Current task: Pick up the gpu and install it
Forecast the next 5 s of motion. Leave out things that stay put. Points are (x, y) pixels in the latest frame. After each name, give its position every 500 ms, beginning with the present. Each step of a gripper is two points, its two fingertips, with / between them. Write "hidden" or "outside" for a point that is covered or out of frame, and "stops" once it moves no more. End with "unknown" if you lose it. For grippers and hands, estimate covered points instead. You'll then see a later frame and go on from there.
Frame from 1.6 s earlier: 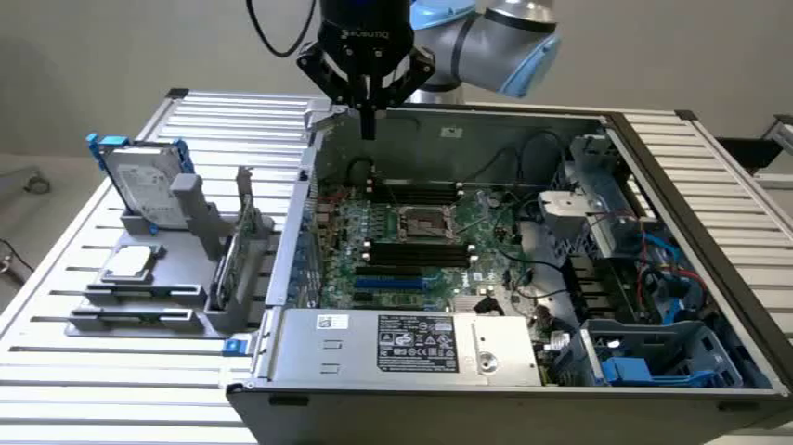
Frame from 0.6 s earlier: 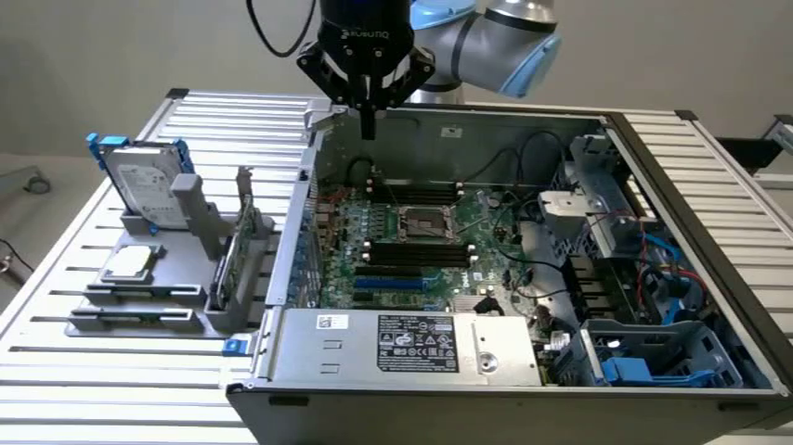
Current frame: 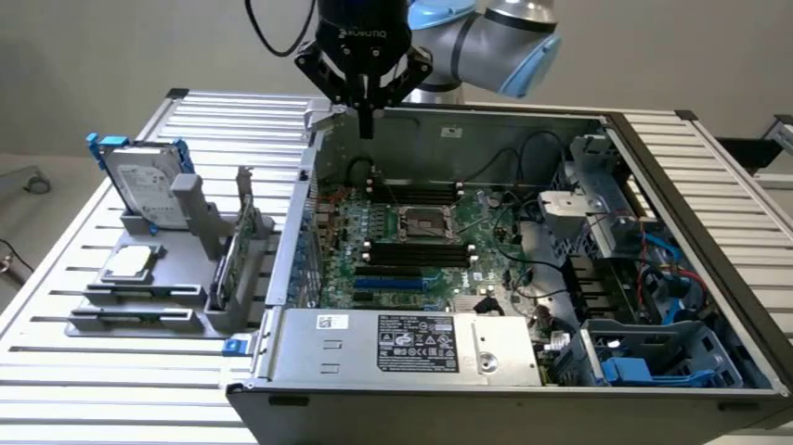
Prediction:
gripper: (366, 133)/(366, 133) (348, 128)/(348, 128) (329, 124)/(328, 123) (309, 120)/(309, 120) (290, 118)/(289, 118) (271, 115)/(270, 115) (253, 113)/(252, 113) (238, 111)/(237, 111) (232, 110)/(231, 110) (228, 112)/(227, 112) (226, 114)/(226, 114)

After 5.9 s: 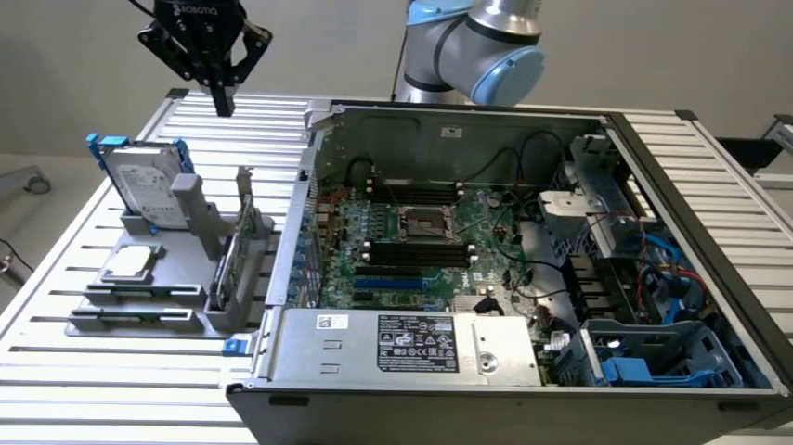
gripper: (226, 114)/(226, 114) (226, 114)/(225, 114) (233, 115)/(219, 114) (236, 118)/(213, 117) (231, 133)/(207, 132) (226, 151)/(202, 150) (225, 164)/(201, 163) (226, 174)/(201, 173) (227, 182)/(203, 182) (228, 191)/(204, 191) (227, 206)/(203, 206)

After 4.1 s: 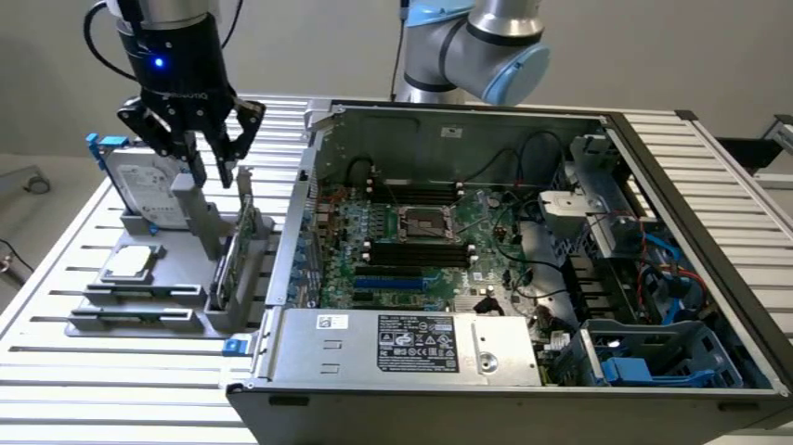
gripper: (228, 184)/(203, 183) (228, 193)/(204, 194) (227, 209)/(202, 209) (226, 228)/(201, 228) (232, 235)/(207, 236) (236, 239)/(212, 239) (239, 240)/(215, 240) stops

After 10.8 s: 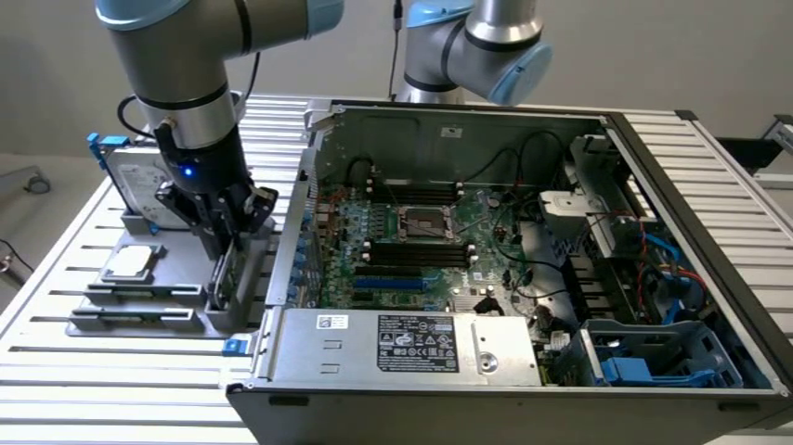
graphics card: (233, 250) (231, 247) (230, 244) (227, 238) (224, 230) (222, 222) (217, 210) (212, 197) (207, 184) (217, 175) (231, 167)
gripper: (241, 246)/(227, 245) (240, 243)/(226, 242) (238, 237)/(224, 236) (236, 230)/(222, 229) (234, 222)/(220, 221) (232, 213)/(217, 212) (227, 200)/(212, 199) (222, 186)/(206, 184) (217, 171)/(201, 169) (219, 157)/(203, 156) (232, 143)/(215, 142)

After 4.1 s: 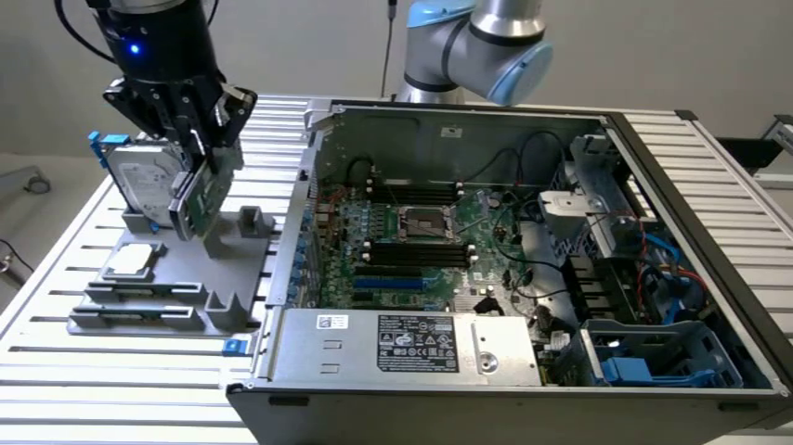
graphics card: (206, 182) (220, 174) (234, 166) (248, 158) (261, 150) (284, 151) (307, 155) (330, 159) (356, 168) (383, 176) (408, 181)
gripper: (216, 168)/(200, 167) (222, 154)/(205, 153) (236, 141)/(218, 139) (253, 128)/(235, 127) (275, 123)/(256, 121) (298, 123)/(280, 122) (322, 125)/(304, 123) (347, 131)/(329, 129) (370, 140)/(353, 138) (393, 147)/(376, 145) (415, 153)/(398, 151)

